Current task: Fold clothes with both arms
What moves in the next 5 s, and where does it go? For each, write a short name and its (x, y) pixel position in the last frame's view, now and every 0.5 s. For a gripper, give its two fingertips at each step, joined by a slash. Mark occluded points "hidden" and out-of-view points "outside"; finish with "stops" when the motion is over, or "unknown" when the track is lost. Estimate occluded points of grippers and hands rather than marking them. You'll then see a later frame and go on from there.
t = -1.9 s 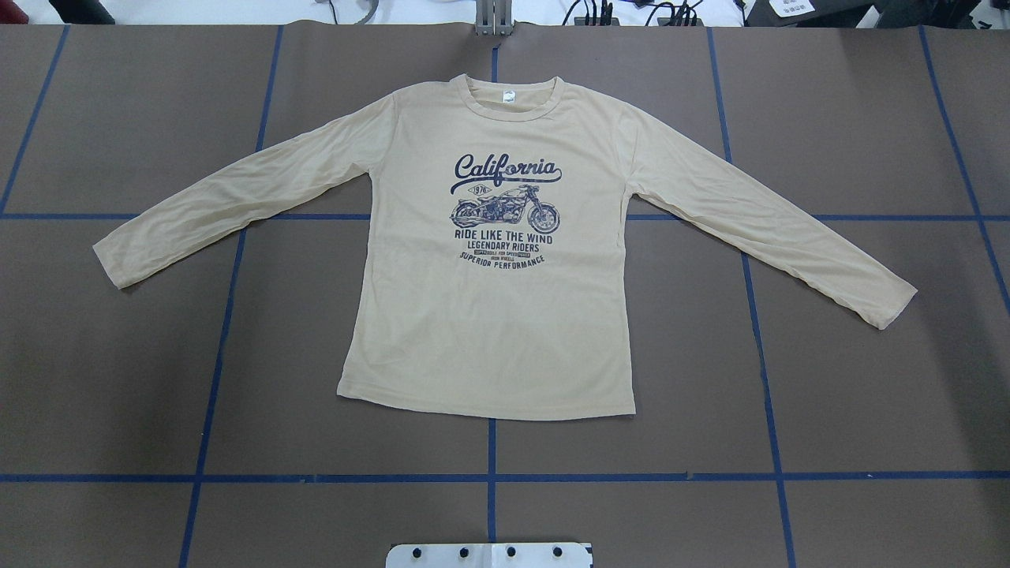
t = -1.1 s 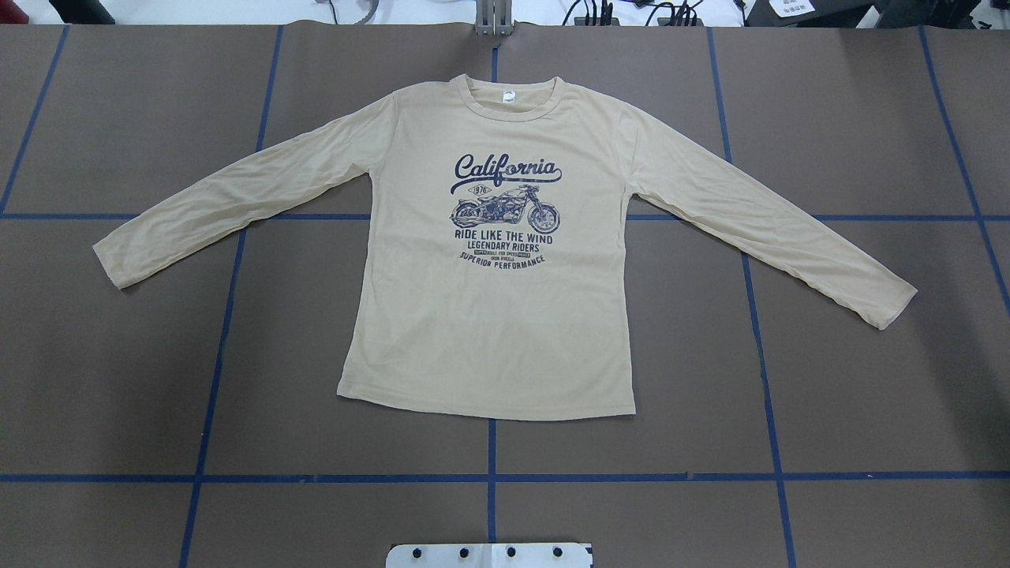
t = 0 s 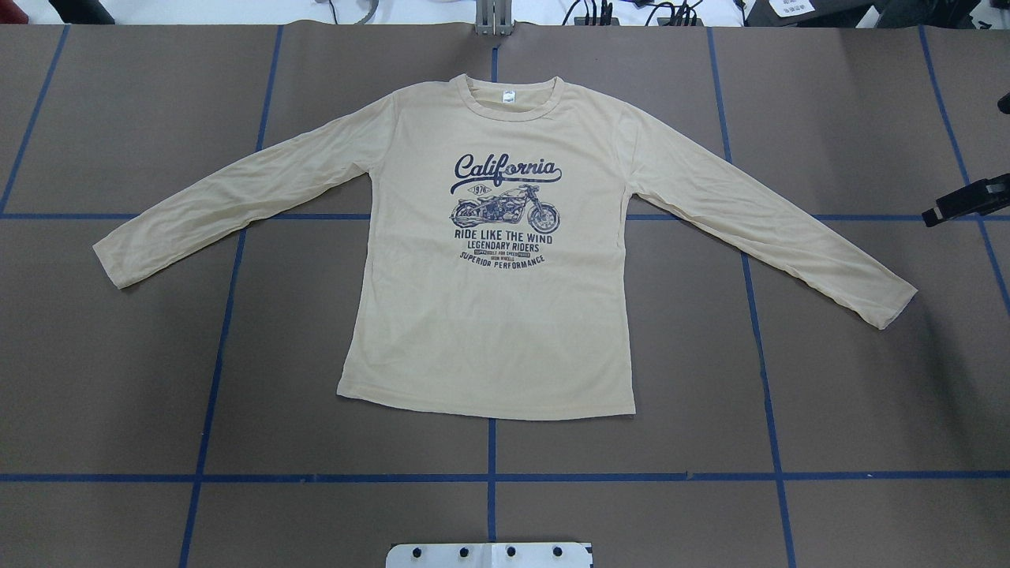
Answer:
cream long-sleeve printed shirt: (499, 243) (499, 243) (499, 243) (499, 243) (499, 243) (499, 243) (499, 243) (498, 243) (493, 242) (480, 239) (471, 236)
robot's right gripper: (903, 231)/(951, 223) (875, 261)/(927, 253) (873, 288)/(924, 279) (875, 303)/(926, 294) (872, 310)/(922, 300) (874, 312)/(909, 305) (871, 310)/(895, 305) (880, 299)/(881, 298) (852, 259)/(853, 258) (739, 164)/(741, 164) (640, 86)/(641, 85)

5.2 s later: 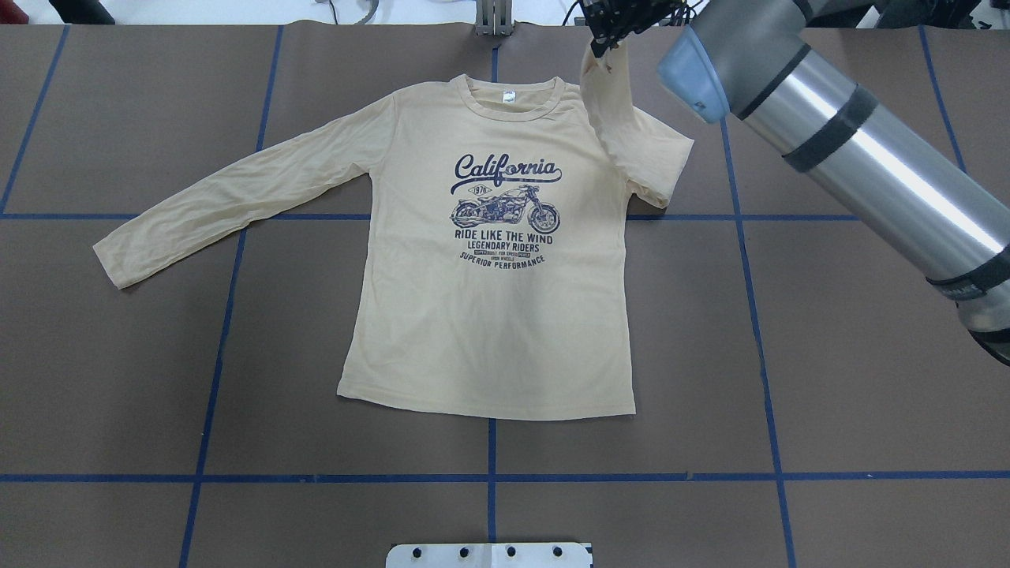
robot's left gripper: outside outside outside outside outside outside outside/(28, 123) (37, 176)/(98, 181) (67, 227)/(126, 230) (72, 244)/(130, 247) (83, 249)/(137, 253)
robot's right gripper: (592, 53)/(593, 52) (514, 75)/(515, 75) (494, 118)/(495, 117) (468, 115)/(469, 115) (408, 91)/(434, 92) (384, 77)/(444, 87) (418, 78)/(479, 91) (475, 90)/(535, 103) (497, 98)/(557, 111) stops

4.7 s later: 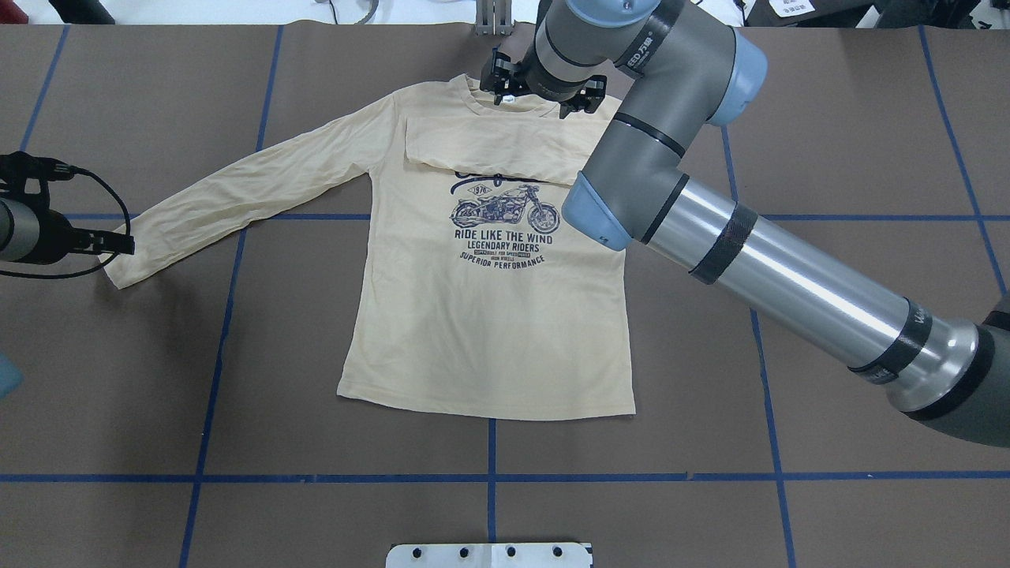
cream long-sleeve printed shirt: (461, 240) (461, 240) (461, 240) (461, 240) (461, 240) (461, 241) (461, 241) (465, 240) (474, 239) (485, 238) (493, 240)
robot's left gripper: (75, 245)/(132, 248) (87, 250)/(138, 254) (88, 253)/(133, 257) (87, 256)/(128, 259) (84, 259)/(123, 263) (95, 260)/(118, 262) (117, 259)/(118, 259) (146, 236)/(147, 236) (210, 146)/(211, 146) (303, 73)/(304, 73) (407, 21)/(408, 21)
robot's right gripper: (499, 100)/(559, 112) (501, 100)/(561, 111) (500, 99)/(560, 110) (499, 99)/(559, 110) (499, 99)/(559, 110) (500, 99)/(560, 110) (502, 100)/(562, 111) (538, 114)/(597, 124) (618, 128)/(676, 137) (740, 139)/(806, 139) (803, 145)/(871, 141)

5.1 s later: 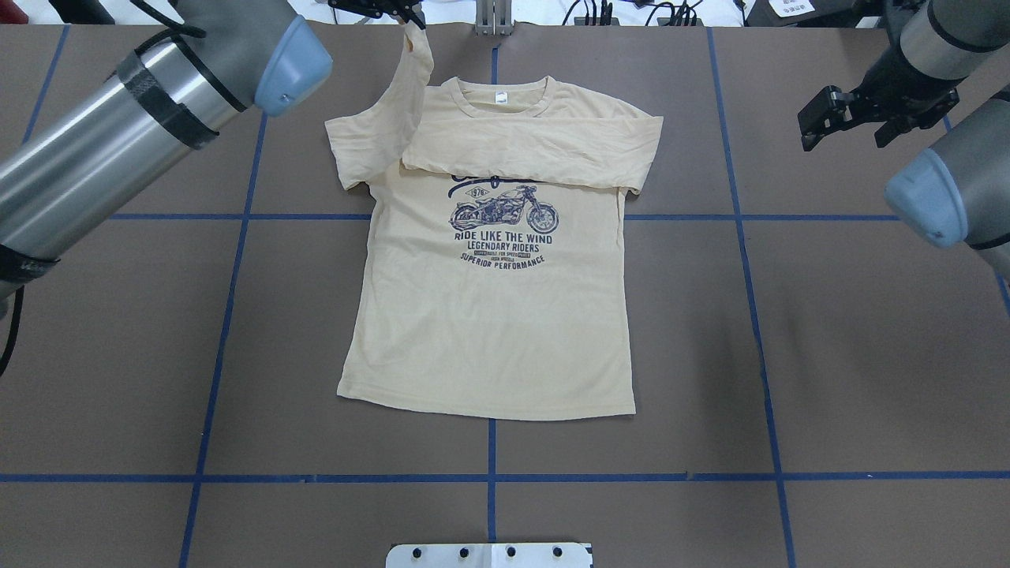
robot's left gripper: (421, 24)/(422, 23) (470, 44)/(471, 43) (484, 76)/(485, 76) (511, 98)/(512, 98) (535, 150)/(536, 150) (555, 164)/(567, 161) (544, 169)/(598, 159) (519, 173)/(575, 161) (445, 193)/(504, 181) (363, 226)/(423, 219) (338, 244)/(397, 238)
robot's right gripper: (806, 145)/(874, 141) (812, 145)/(879, 140) (810, 146)/(877, 141) (807, 146)/(874, 142) (804, 146)/(870, 142) (800, 144)/(867, 140) (794, 139)/(860, 135) (772, 143)/(837, 144) (724, 181)/(788, 188) (654, 248)/(713, 264) (612, 316)/(669, 333)

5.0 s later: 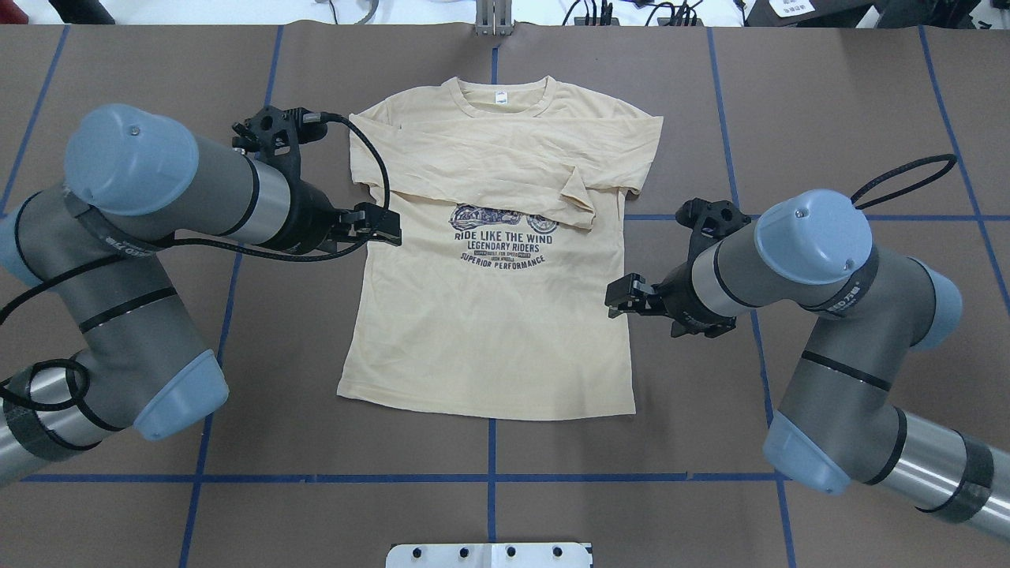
robot's left gripper: (340, 243)/(399, 237) (330, 250)/(388, 243) (330, 250)/(389, 242) (330, 250)/(389, 243) (330, 250)/(388, 243) (329, 250)/(388, 243) (330, 251)/(389, 243) (330, 251)/(389, 243) (324, 271)/(383, 263) (322, 338)/(379, 332) (316, 365)/(369, 361)
robot's right gripper: (613, 312)/(670, 330) (602, 365)/(660, 380) (595, 394)/(653, 407) (599, 398)/(651, 410) (606, 402)/(640, 410) (610, 404)/(637, 410) (617, 405)/(639, 410) (628, 405)/(628, 405) (627, 400)/(627, 400) (625, 395)/(625, 395) (626, 387)/(627, 387)

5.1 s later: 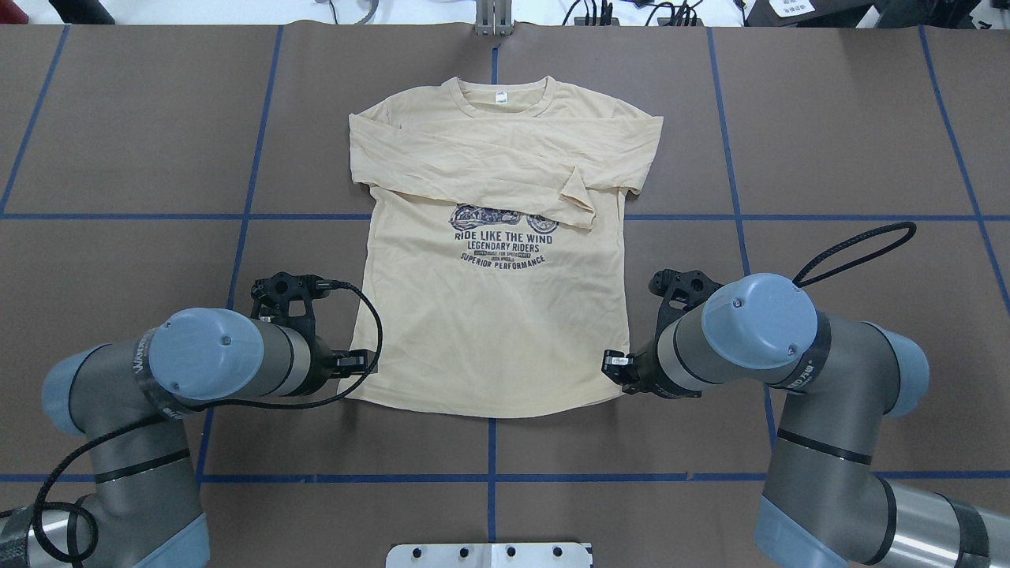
cream long-sleeve printed shirt: (497, 246) (497, 246) (497, 246) (497, 246) (497, 246) (497, 245) (497, 245) (497, 246) (497, 246) (497, 248) (496, 290)
robot's left gripper: (317, 369)/(370, 365) (327, 382)/(367, 380) (329, 383)/(364, 381) (330, 384)/(360, 382) (333, 384)/(356, 382) (335, 384)/(355, 382) (345, 383)/(346, 383) (346, 383)/(346, 383) (342, 386)/(343, 386) (339, 400)/(339, 400) (327, 451)/(327, 451)
robot's right gripper: (626, 386)/(627, 386) (628, 382)/(628, 382) (629, 379)/(629, 380) (629, 379)/(629, 379) (629, 379)/(629, 379) (629, 377)/(630, 377) (630, 375)/(631, 375) (631, 375)/(632, 375) (634, 377)/(634, 377) (642, 386)/(642, 386) (671, 445)/(671, 445)

